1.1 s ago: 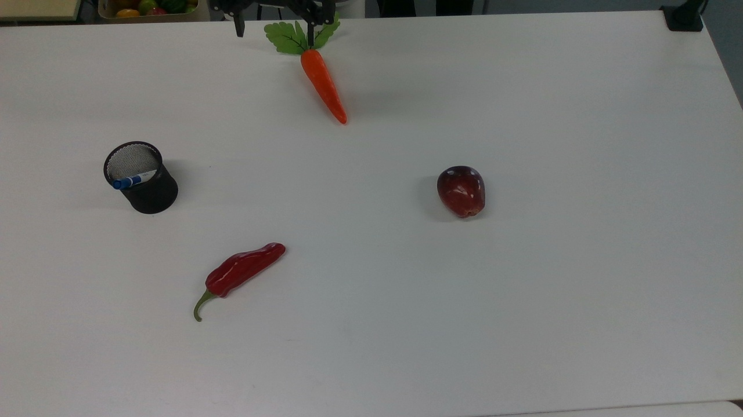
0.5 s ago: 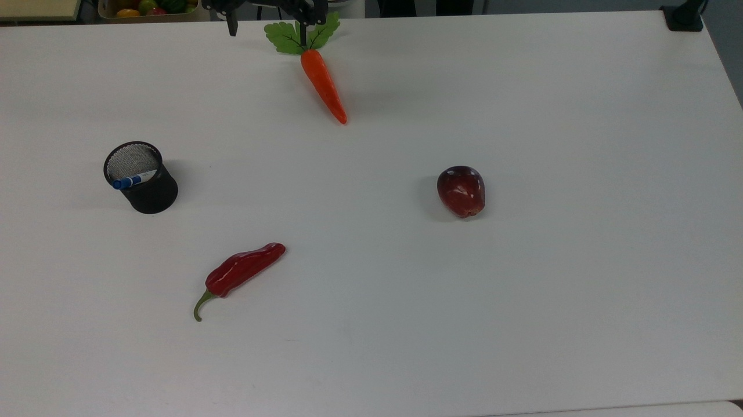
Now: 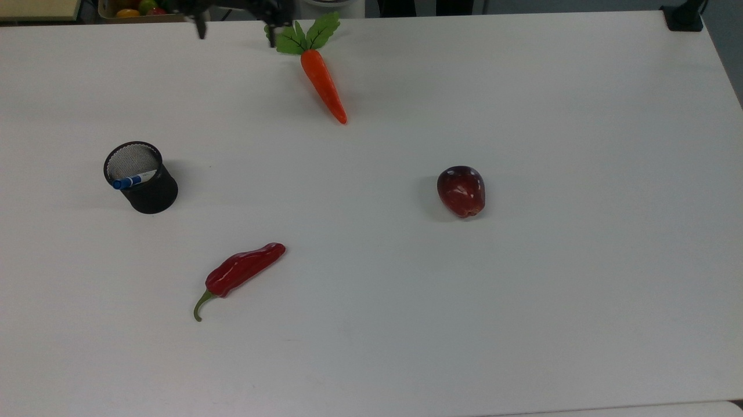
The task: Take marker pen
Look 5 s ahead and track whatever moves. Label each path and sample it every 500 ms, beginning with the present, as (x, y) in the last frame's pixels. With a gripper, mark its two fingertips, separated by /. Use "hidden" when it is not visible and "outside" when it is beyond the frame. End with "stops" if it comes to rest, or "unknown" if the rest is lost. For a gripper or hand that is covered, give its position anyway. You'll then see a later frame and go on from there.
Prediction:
blue and white marker pen: (137, 180) (137, 180) (137, 180) (137, 180) (137, 180) (134, 179) (131, 177) (109, 158) (97, 132) (193, 128) (285, 135)
gripper: (206, 36)/(270, 44) (116, 80)/(178, 89) (85, 117)/(145, 120) (87, 164)/(131, 167) (99, 181)/(125, 183) (106, 185)/(123, 187) (109, 187)/(120, 188) (89, 167)/(100, 169) (60, 123)/(73, 126) (186, 142)/(198, 143) (301, 154)/(312, 154)

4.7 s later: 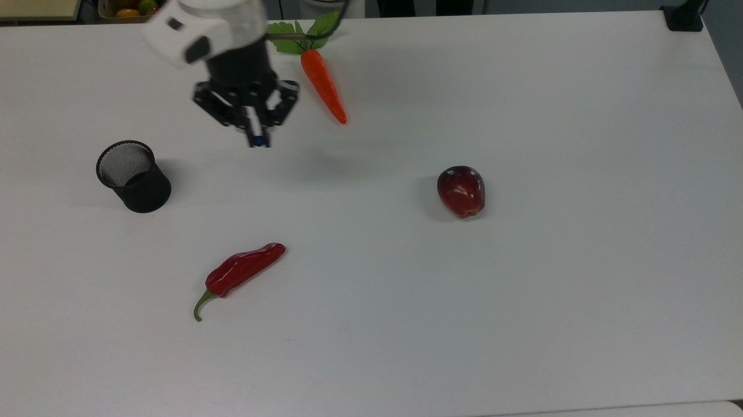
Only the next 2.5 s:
blue and white marker pen: (255, 126) (312, 143) (330, 163) stops
gripper: (250, 144)/(261, 144) (318, 166)/(328, 166) (329, 179)/(340, 178) (314, 178)/(352, 176) (281, 131)/(339, 132) (248, 42)/(312, 47)

